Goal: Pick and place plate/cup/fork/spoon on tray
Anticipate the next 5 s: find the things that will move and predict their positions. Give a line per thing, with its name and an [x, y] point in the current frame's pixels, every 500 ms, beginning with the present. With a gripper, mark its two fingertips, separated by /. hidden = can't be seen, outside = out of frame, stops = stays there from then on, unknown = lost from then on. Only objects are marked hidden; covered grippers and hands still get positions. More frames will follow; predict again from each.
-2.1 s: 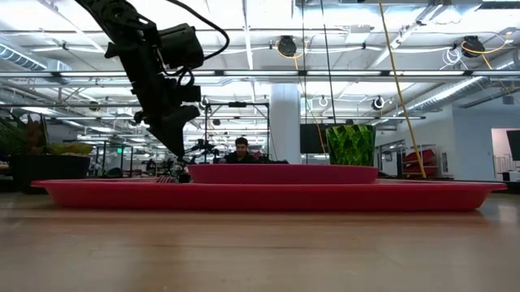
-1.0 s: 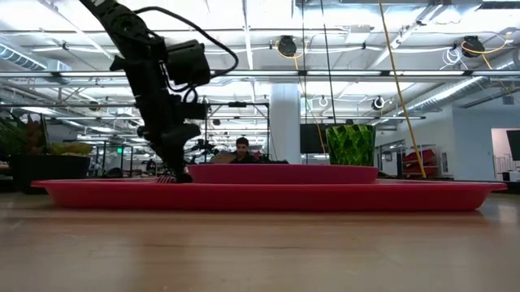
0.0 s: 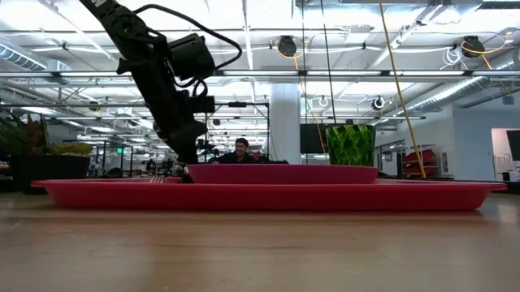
robot's left gripper: [195, 166]/[197, 168] [195, 171]/[196, 172] [195, 169]/[196, 171] [196, 170]/[197, 171] [197, 171]/[197, 172] [196, 171]/[196, 172] [189, 189]/[189, 191] [189, 161]/[189, 162] [186, 114]/[186, 114] [166, 43]/[165, 40] [149, 41]/[148, 37]
robot's right gripper: outside outside outside outside outside outside outside outside outside [231, 15]/[229, 15] [200, 59]/[198, 58]

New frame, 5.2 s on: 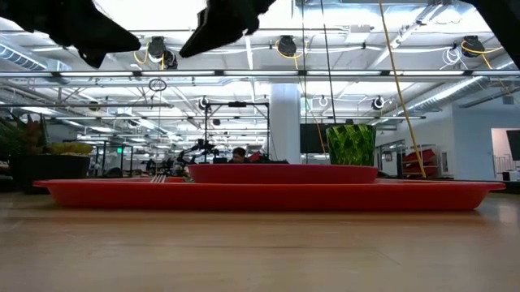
robot's left gripper: [143, 44]/[141, 40] [161, 37]/[159, 33] [142, 98]/[139, 96] [111, 146]/[106, 146] [134, 164]/[129, 165] [146, 161]/[140, 162] [131, 184]/[124, 186] [133, 184]/[126, 187] [130, 185]/[121, 188] [138, 180]/[130, 184] [171, 162]/[167, 166]
robot's right gripper: [197, 54]/[195, 54] [239, 4]/[239, 6] [321, 37]/[321, 42] [334, 10]/[334, 16] [334, 12]/[333, 18] [335, 13]/[334, 18] [338, 31]/[337, 36] [337, 29]/[336, 34] stops

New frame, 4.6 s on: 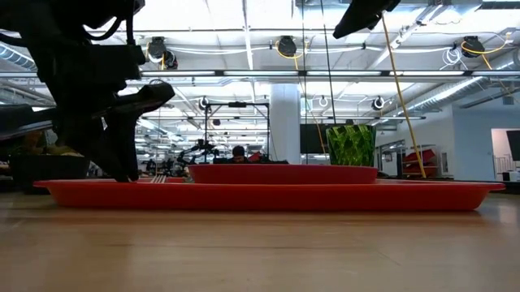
robot's left gripper: [139, 180]/[131, 183] [177, 161]/[174, 165] [197, 134]/[195, 135] [185, 129]/[185, 129] [186, 148]/[186, 148] [194, 157]/[194, 157] [195, 168]/[195, 167] [199, 169]/[199, 168] [199, 169]/[198, 168] [200, 169]/[199, 168] [201, 173]/[196, 169]
robot's right gripper: [337, 29]/[336, 34] [334, 26]/[333, 31] [334, 26]/[333, 31] [320, 9]/[319, 14] [312, 10]/[312, 14] [313, 10]/[313, 14] [314, 13]/[314, 17] stops

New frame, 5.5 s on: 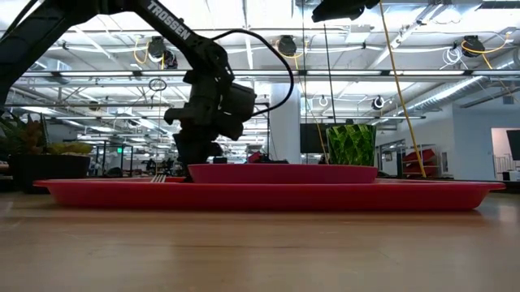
robot's left gripper: [193, 180]/[188, 176] [188, 180]/[183, 176] [184, 179]/[179, 175] [189, 180]/[184, 176] [186, 178]/[185, 178] [188, 178]/[187, 178] [190, 178]/[190, 178] [191, 178]/[191, 178] [194, 175]/[194, 175] [195, 172]/[195, 172] [197, 169]/[197, 169]

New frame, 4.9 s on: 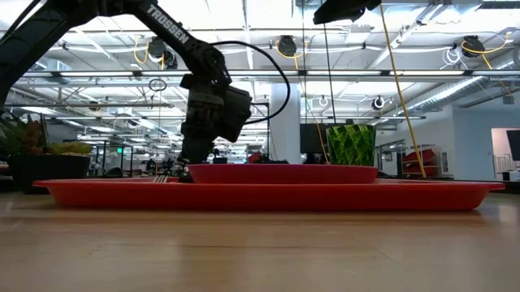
robot's left gripper: [197, 169]/[197, 169] [200, 166]/[200, 166] [196, 168]/[196, 168] [198, 167]/[198, 167] [189, 176]/[189, 176] [194, 176]/[194, 176] [191, 176]/[191, 176] [193, 174]/[193, 174] [188, 173]/[188, 173] [188, 179]/[188, 179] [187, 180]/[187, 180]
robot's right gripper: [317, 16]/[316, 20] [317, 16]/[316, 20] [319, 19]/[318, 23] [321, 23]/[320, 27] stops

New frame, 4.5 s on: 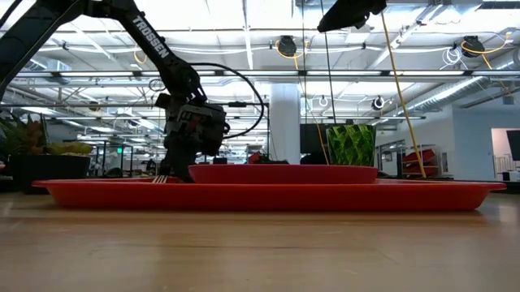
robot's left gripper: [188, 179]/[188, 179] [187, 180]/[187, 180] [185, 177]/[186, 176] [185, 178]/[187, 175] [186, 172]/[188, 168] [194, 154]/[195, 152] [216, 36]/[216, 34] [168, 31]/[168, 28] [161, 80]/[162, 78] [162, 46]/[162, 44] [137, 44]/[137, 44]
robot's right gripper: [321, 23]/[321, 28] [322, 24]/[321, 28] [322, 24]/[321, 28] [322, 24]/[321, 28] [322, 24]/[321, 28] [321, 23]/[320, 27] [333, 9]/[333, 14] [378, 10]/[376, 17] [364, 28]/[365, 32] [392, 14]/[389, 23] [413, 18]/[408, 25]

